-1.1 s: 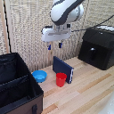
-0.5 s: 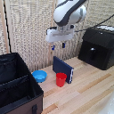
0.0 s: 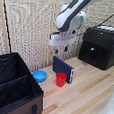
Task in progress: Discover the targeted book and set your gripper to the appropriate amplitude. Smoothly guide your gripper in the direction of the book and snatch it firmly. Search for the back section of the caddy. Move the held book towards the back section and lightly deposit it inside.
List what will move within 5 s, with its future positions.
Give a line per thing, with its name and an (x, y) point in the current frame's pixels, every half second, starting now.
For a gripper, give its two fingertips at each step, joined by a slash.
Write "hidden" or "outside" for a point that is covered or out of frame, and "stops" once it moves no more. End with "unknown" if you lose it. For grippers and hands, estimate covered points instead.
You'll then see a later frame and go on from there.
dark blue book: (63, 69) (63, 69) (63, 69) (62, 70) (61, 67) (62, 58) (64, 47) (65, 39) (66, 34) (63, 31) (53, 32)
gripper: (66, 51)/(58, 53) (65, 59)/(57, 61) (66, 62)/(58, 64) (63, 64)/(58, 66) (61, 63)/(59, 64) (62, 53)/(60, 53) (64, 41)/(62, 41) (65, 33)/(63, 33) (68, 29)/(66, 28) (69, 25)/(66, 25) (58, 27)/(55, 27)

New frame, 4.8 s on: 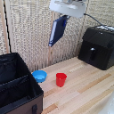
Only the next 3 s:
dark blue book: (58, 31) (45, 34) (33, 38) (21, 42) (10, 45) (2, 51) (5, 60)
gripper: (63, 26)/(60, 25) (50, 30)/(47, 29) (38, 33)/(36, 31) (27, 35)/(24, 33) (16, 38)/(13, 36) (8, 47)/(6, 45) (9, 56)/(7, 54)

